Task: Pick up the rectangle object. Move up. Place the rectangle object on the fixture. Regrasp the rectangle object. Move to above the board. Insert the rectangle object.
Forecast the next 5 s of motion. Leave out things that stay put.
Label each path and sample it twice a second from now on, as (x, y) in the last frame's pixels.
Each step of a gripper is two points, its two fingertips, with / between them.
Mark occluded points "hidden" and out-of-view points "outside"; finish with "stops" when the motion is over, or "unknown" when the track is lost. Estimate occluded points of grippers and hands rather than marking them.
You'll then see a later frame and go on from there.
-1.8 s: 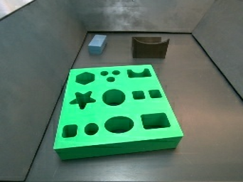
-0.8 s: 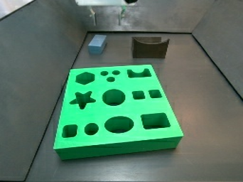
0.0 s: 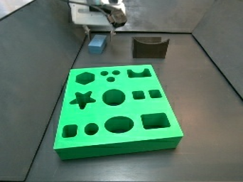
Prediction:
blue rectangular block: (98, 44) (97, 44) (97, 44) (96, 43) (95, 34) (94, 27) (93, 11) (90, 0) (102, 3) (114, 6) (126, 7)
gripper: (111, 42)/(92, 41) (106, 44)/(97, 43) (105, 44)/(96, 43) (103, 43)/(95, 43) (103, 35)/(95, 34) (103, 27)/(94, 26) (102, 13)/(93, 12) outside (112, 2)/(101, 2) (123, 6)/(112, 7) (135, 9)/(123, 10)

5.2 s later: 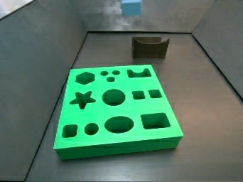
blue rectangular block: (131, 6) (140, 2) (148, 0) (151, 11) (151, 27) (151, 37) (151, 40) stops
gripper: (138, 7)/(127, 8) (147, 2)/(136, 3) (156, 2)/(145, 2) (155, 19)/(145, 19) (154, 38)/(144, 38) (154, 48)/(145, 47) (161, 43)/(140, 42) (165, 28)/(142, 28) (169, 14)/(144, 13) (175, 2)/outside (173, 2)/outside

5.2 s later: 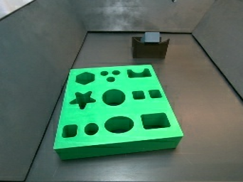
blue rectangular block: (151, 40) (151, 40) (151, 40) (151, 40) (151, 40) (151, 40) (151, 40) (151, 39) (152, 33) (155, 19) (157, 5)
gripper: (173, 2)/outside outside outside outside (165, 7)/(140, 5) (162, 24)/(139, 24) (160, 38)/(138, 38) (160, 40)/(139, 41) (157, 35)/(147, 35) (163, 17)/(152, 18) outside

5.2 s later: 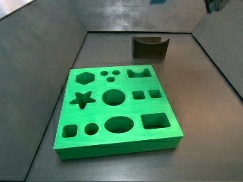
blue rectangular block: (158, 0) hidden hidden hidden hidden (120, 0) (116, 9) (125, 23) (132, 39) (137, 60) (144, 71)
gripper: outside outside outside outside outside outside outside (145, 19)/(120, 17) (144, 34)/(120, 34) (150, 55)/(126, 56) (153, 65)/(129, 67)

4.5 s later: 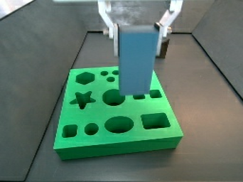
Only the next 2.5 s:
blue rectangular block: (137, 60) (144, 71) (151, 81) (154, 90) (157, 98) (160, 104)
gripper: (150, 55)/(126, 56) (153, 65)/(129, 67) (164, 79)/(142, 83) (177, 93)/(157, 96) (172, 96)/(152, 99) (167, 102)/(147, 104)

